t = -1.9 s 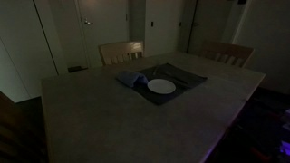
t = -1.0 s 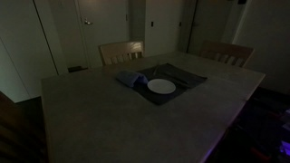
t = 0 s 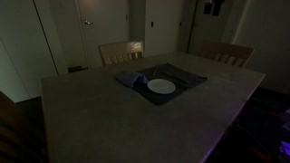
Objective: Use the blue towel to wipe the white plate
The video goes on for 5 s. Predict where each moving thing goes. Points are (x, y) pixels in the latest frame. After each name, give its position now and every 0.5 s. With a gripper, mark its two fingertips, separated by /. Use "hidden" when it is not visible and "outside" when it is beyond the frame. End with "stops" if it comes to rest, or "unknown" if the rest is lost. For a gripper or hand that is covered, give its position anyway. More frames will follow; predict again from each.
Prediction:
gripper: (214, 15)/(207, 13) (195, 18)/(189, 17) (184, 22)/(179, 22) (184, 22)/(178, 23) (175, 30)/(170, 32) (159, 43)/(152, 45) (148, 55)/(140, 57) (147, 58)/(139, 60) (146, 66)/(138, 70) (143, 75)/(133, 79) (141, 76)/(132, 79)

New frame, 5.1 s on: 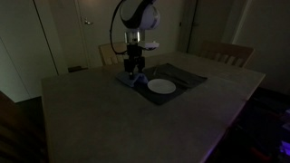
blue towel: (131, 78) (132, 78) (131, 77) (131, 76) (131, 75) (133, 74) (140, 74) (152, 76) (156, 77) (155, 77) (153, 79)
gripper: (140, 76)/(132, 79) (137, 77)/(134, 79) (135, 77)/(134, 77) (134, 76)/(133, 76) (134, 74)/(133, 75) (135, 72)/(134, 72) (142, 70)/(141, 71) (154, 73)/(153, 73) (158, 75)/(157, 75) (158, 76)/(157, 77) (157, 81)/(156, 81)

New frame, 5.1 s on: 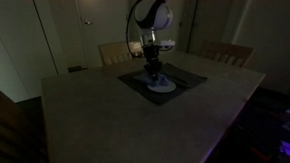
blue towel: (153, 80) (154, 82) (159, 83) (165, 84) (168, 85) (164, 84) (159, 83) (163, 84) (163, 83) (161, 81) (158, 81)
gripper: (157, 81)/(156, 81) (158, 83)/(157, 83) (163, 83)/(162, 84) (171, 84)/(169, 84) (175, 84)/(173, 85) (169, 82)/(167, 83) (162, 82)/(161, 82) (168, 87)/(167, 87) (169, 85)/(167, 85) (165, 83)/(164, 83) (162, 83)/(161, 83)

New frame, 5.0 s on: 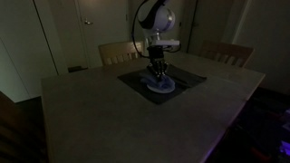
blue towel: (158, 81) (154, 83) (161, 86) (164, 85) (166, 83) (155, 80) (141, 76) (134, 75) (131, 75) stops
white plate: (160, 86) (161, 86) (161, 86) (161, 86) (161, 86) (160, 85) (158, 84) (156, 84) (154, 83) stops
gripper: (162, 83)/(161, 83) (159, 85)/(158, 85) (166, 87)/(165, 87) (169, 86)/(167, 86) (173, 82)/(171, 83) (160, 78)/(159, 79) (145, 73)/(144, 73) (137, 76)/(136, 77) (134, 76)/(131, 77) (133, 71)/(122, 73) (131, 62)/(117, 64)

